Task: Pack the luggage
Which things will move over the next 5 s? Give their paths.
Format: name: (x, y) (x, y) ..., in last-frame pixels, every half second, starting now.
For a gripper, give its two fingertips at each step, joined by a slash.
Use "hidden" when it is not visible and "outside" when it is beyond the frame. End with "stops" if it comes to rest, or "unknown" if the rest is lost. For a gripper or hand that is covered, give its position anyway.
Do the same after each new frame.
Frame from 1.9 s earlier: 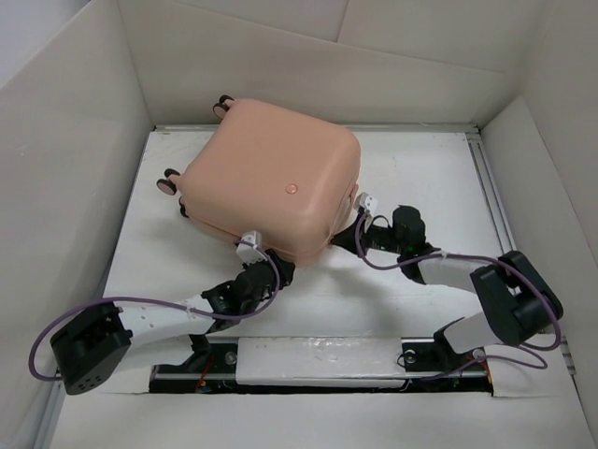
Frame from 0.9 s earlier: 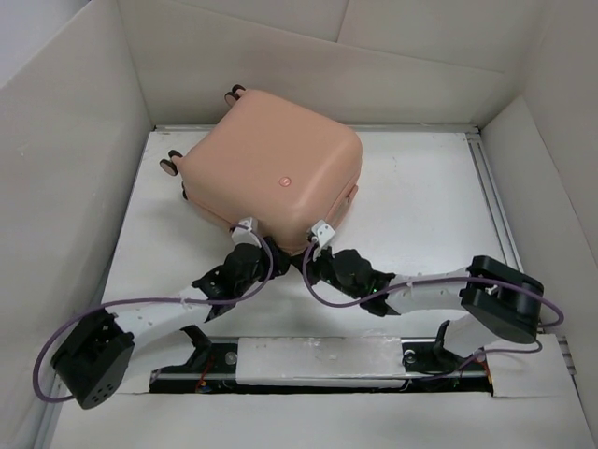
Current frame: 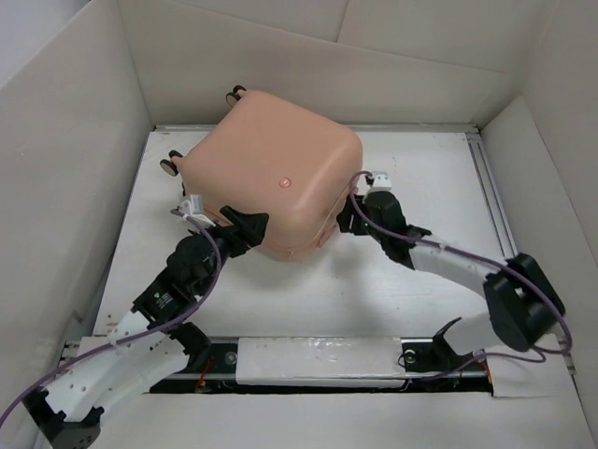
pink hard-shell suitcase: (269, 173) (296, 180) (332, 189) (333, 189) (333, 189) (334, 187) (329, 182) stops
robot's left gripper: (242, 224)/(267, 214) (229, 230)/(257, 217) (251, 198)/(283, 183) (204, 216)/(225, 200) (225, 239)/(246, 228) (233, 239)/(252, 229) (235, 238)/(252, 229) (215, 221)/(237, 211) (195, 113)/(229, 102) (210, 199)/(243, 191) (251, 112)/(294, 104)
robot's right gripper: (339, 217)/(355, 217) (348, 212)/(348, 212) (410, 184)/(429, 193) (413, 204)/(420, 203) (392, 247)/(407, 247) (393, 247)/(405, 247) (398, 231)/(407, 231) (388, 227)/(397, 226) (375, 209)/(383, 209) (419, 216)/(424, 217) (421, 207)/(428, 208)

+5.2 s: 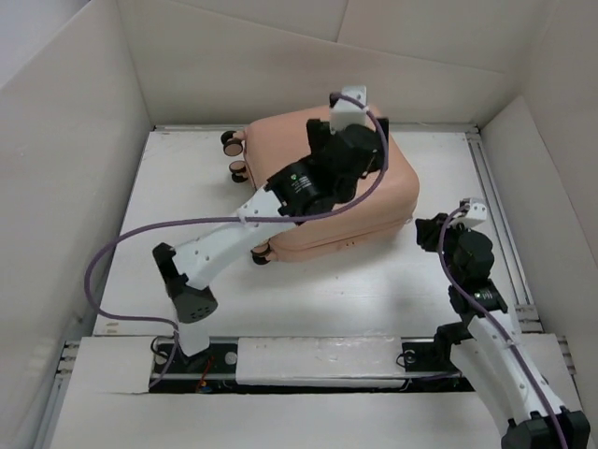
pink hard-shell suitcase: (328, 180) (328, 179) (326, 178) (325, 176) (323, 175) (325, 179) (326, 180) (326, 185) (330, 193) (337, 172) (336, 156)
robot's left gripper: (328, 140)/(373, 140) (237, 222)/(269, 212) (250, 242)/(283, 231) (253, 241)/(286, 230) (253, 235)/(271, 229) (238, 230)/(257, 225) (232, 229)/(251, 223) (226, 218)/(244, 212) (281, 203)/(283, 202) (252, 212)/(274, 205) (245, 223)/(277, 211)
robot's right gripper: (418, 219)/(426, 220) (410, 224)/(423, 224) (403, 219)/(414, 218) (404, 213)/(405, 212) (403, 213)/(403, 213) (388, 233)/(388, 233) (386, 244)/(386, 244) (359, 261)/(359, 261) (298, 292)/(298, 292) (348, 227)/(351, 226) (398, 210)/(411, 206)

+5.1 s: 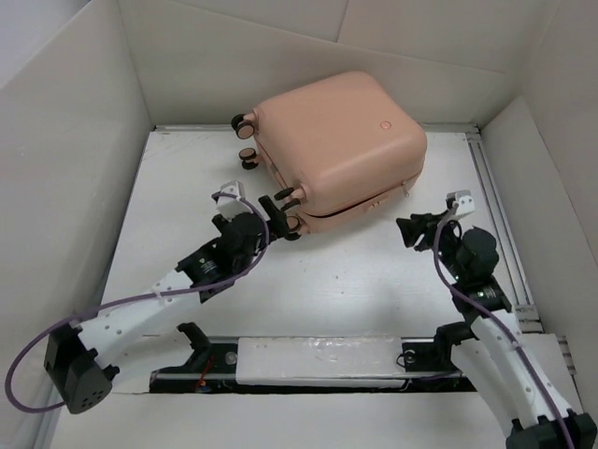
pink hard-shell suitcase: (335, 152) (335, 152) (335, 152) (335, 152) (334, 152) (338, 153) (330, 151) (311, 150) stops
robot's left gripper: (251, 224)/(284, 213) (267, 209)/(301, 200) (270, 206)/(303, 199) (279, 206)/(303, 202) (278, 202)/(295, 200) (275, 204)/(292, 202) (272, 202)/(288, 199) (336, 220)/(339, 221) (264, 170)/(292, 158) (188, 156)/(209, 130) (206, 151)/(216, 126)
robot's right gripper: (398, 218)/(411, 214) (401, 201)/(415, 200) (401, 191)/(411, 191) (400, 188)/(400, 188) (386, 195)/(386, 195) (321, 228)/(321, 228) (282, 226)/(282, 226) (271, 230)/(271, 230) (297, 269)/(306, 264) (313, 292)/(322, 282) (306, 316)/(316, 303)

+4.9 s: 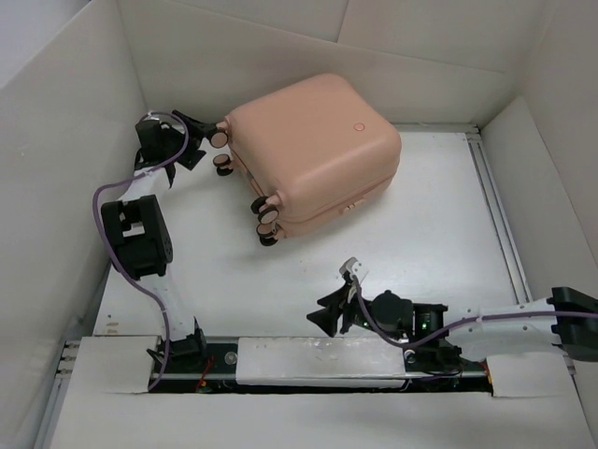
pink hard-shell suitcase: (309, 154) (311, 154) (312, 153) (312, 165) (281, 166) (278, 166) (278, 166) (278, 166) (308, 164) (329, 167) (332, 170)
robot's left gripper: (205, 151)/(215, 126) (226, 135)/(228, 112) (229, 130)/(228, 116) (225, 168)/(227, 155) (224, 221)/(225, 220) (211, 215)/(220, 209) (197, 228)/(219, 210) (210, 218)/(228, 204) (255, 213)/(266, 207) (288, 221)/(299, 215) (297, 229)/(307, 223)
robot's right gripper: (306, 315)/(317, 302) (300, 321)/(309, 308) (306, 316)/(314, 304) (318, 281)/(329, 274) (334, 223)/(347, 219) (352, 254)/(352, 254) (326, 244)/(338, 237) (331, 229)/(334, 228) (364, 221)/(364, 221) (333, 236)/(333, 236) (276, 248)/(276, 248)

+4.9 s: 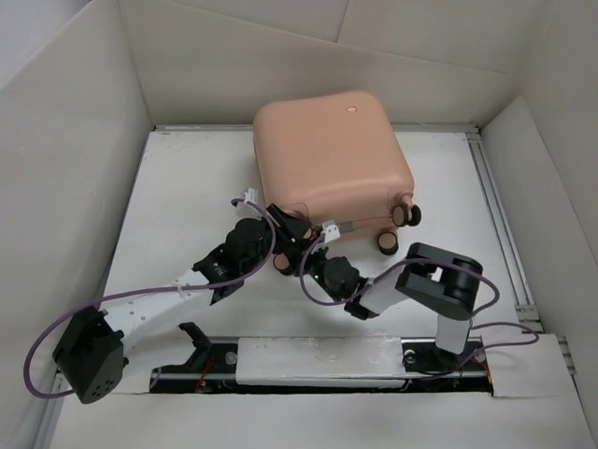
robot's left gripper: (300, 228)/(311, 222) (291, 229)/(300, 222) (259, 215)/(276, 209) (269, 272)/(284, 269) (291, 273)/(307, 275) (295, 263)/(313, 265) (302, 250)/(312, 250) (298, 243)/(301, 243) (268, 237)/(270, 236) (293, 251)/(303, 251) (331, 284)/(345, 289)
robot's right gripper: (281, 248)/(281, 248) (264, 253)/(269, 251) (300, 270)/(316, 261) (294, 260)/(324, 248) (295, 243)/(311, 239) (296, 242)/(312, 236) (298, 235)/(313, 230) (297, 233)/(312, 228) (308, 245)/(321, 239) (363, 244)/(377, 239) (350, 240)/(360, 234)

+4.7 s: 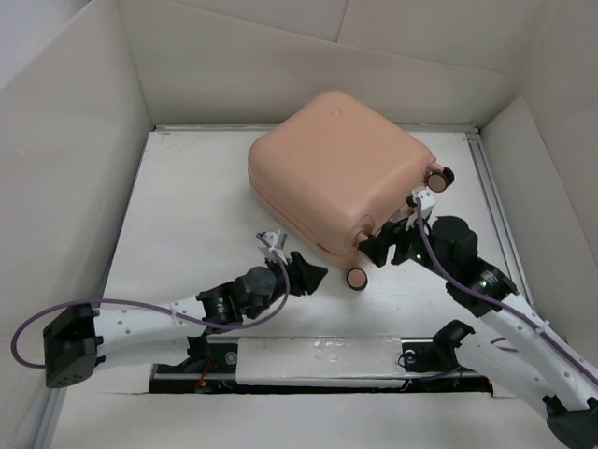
pink hard-shell suitcase: (339, 178) (335, 172) (331, 170) (331, 170) (333, 166) (331, 166) (331, 166) (332, 165) (337, 164) stops
robot's left gripper: (314, 267)/(327, 269) (325, 276)/(342, 281) (319, 268)/(335, 269) (314, 252)/(328, 251) (327, 246)/(333, 244) (311, 250)/(314, 249) (281, 269)/(284, 268) (276, 266)/(280, 265) (274, 234)/(295, 229) (291, 251)/(310, 253) (278, 236)/(293, 236)
robot's right gripper: (360, 242)/(379, 233) (336, 236)/(346, 231) (327, 223)/(338, 213) (345, 243)/(356, 233) (346, 259)/(357, 246) (345, 239)/(363, 226) (320, 228)/(346, 216) (327, 229)/(341, 223) (377, 232)/(399, 222) (361, 267)/(371, 262) (350, 253)/(361, 248)

